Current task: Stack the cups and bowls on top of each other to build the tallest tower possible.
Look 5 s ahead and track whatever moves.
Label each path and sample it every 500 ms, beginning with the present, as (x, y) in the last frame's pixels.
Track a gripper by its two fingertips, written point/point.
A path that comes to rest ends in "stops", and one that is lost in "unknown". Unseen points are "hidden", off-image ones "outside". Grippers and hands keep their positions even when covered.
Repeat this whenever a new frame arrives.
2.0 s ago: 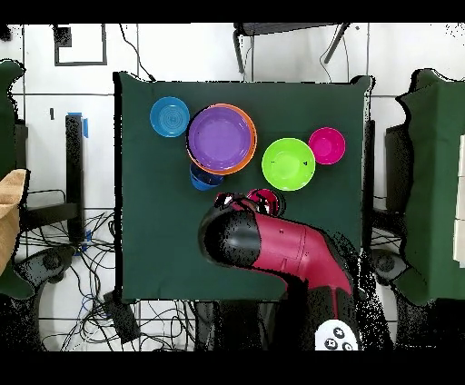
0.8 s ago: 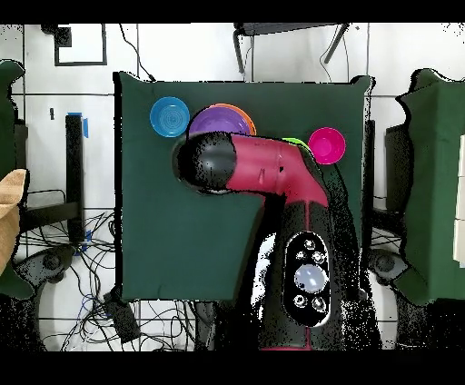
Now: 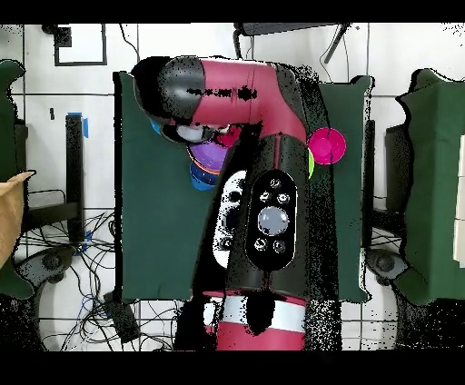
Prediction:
dark pink cup: (232, 130) (229, 115) (229, 111) (230, 115) (230, 117) (230, 118) (230, 119) (230, 120) (230, 125) (230, 129) (229, 129)
gripper: (214, 125)/(214, 125) (213, 108)/(213, 108) (214, 102)/(214, 102) (215, 109)/(215, 109) (215, 112)/(215, 112) (215, 112)/(215, 112) (215, 113)/(215, 113) (215, 113)/(215, 113) (213, 119)/(213, 119) stops

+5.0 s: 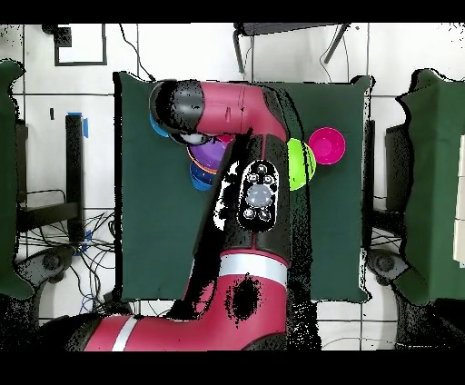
gripper: (212, 122)/(212, 122) (208, 125)/(208, 125) (200, 128)/(200, 128) (202, 124)/(202, 124) (206, 123)/(206, 123) (207, 123)/(207, 123) (207, 123)/(207, 123) (208, 120)/(208, 120) (209, 116)/(209, 116) (209, 119)/(209, 119) (209, 126)/(210, 126)

